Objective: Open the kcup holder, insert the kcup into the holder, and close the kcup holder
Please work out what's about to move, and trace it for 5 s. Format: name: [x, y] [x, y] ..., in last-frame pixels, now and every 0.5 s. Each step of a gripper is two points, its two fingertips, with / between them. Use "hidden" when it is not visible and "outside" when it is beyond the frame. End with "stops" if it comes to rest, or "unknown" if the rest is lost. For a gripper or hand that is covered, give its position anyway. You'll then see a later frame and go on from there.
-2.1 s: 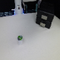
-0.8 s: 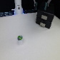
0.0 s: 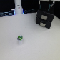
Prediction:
black k-cup holder drawer with grey handle: [45, 16] [45, 16] [45, 16] [45, 16] [45, 16] [45, 16] [45, 18] [44, 19] [44, 21] [43, 22] [43, 22]
robot gripper with teal finger pads: [40, 9]/[48, 11] [41, 11]/[49, 14] [41, 13]/[49, 16] [41, 16]/[48, 18] [41, 17]/[48, 19] [41, 18]/[47, 20] [40, 20]/[47, 22] [40, 23]/[46, 25] [39, 26]/[46, 28] [38, 28]/[45, 30] [36, 28]/[45, 33]

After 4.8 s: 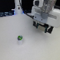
white k-cup with green lid: [20, 40] [20, 40] [20, 40] [20, 40] [20, 40] [20, 40] [20, 40] [20, 40] [22, 35] [26, 28] [33, 19]
robot gripper with teal finger pads: [37, 28]/[45, 32] [35, 28]/[45, 35] [30, 28]/[38, 37] [28, 30]/[33, 39] [26, 31]/[28, 40] [24, 33]/[24, 41] [21, 35]/[21, 43] [19, 37]/[19, 43] [22, 33]/[22, 37] [26, 26]/[27, 30] [32, 17]/[34, 20]

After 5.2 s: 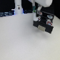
white k-cup with green lid: [36, 15] [40, 12] [44, 10] [45, 11] [45, 12] [45, 15] [44, 17] [43, 19] stops
robot gripper with teal finger pads: [34, 13]/[37, 17] [38, 9]/[42, 12] [42, 8]/[47, 10] [43, 9]/[48, 11] [43, 10]/[48, 12] [42, 13]/[47, 14] [42, 15]/[47, 17] [42, 17]/[46, 19] [42, 15]/[48, 18] [41, 14]/[50, 17] [39, 15]/[49, 18]

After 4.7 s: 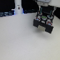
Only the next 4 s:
black k-cup holder drawer with grey handle: [43, 22] [43, 22] [43, 22] [43, 22] [44, 21] [44, 19] [45, 18] [45, 16] [45, 16]
robot gripper with teal finger pads: [40, 14]/[50, 17] [38, 16]/[48, 19] [36, 23]/[46, 28] [36, 27]/[46, 31] [38, 26]/[47, 28] [39, 25]/[48, 26] [41, 22]/[48, 23] [43, 19]/[50, 19] [45, 16]/[52, 16]

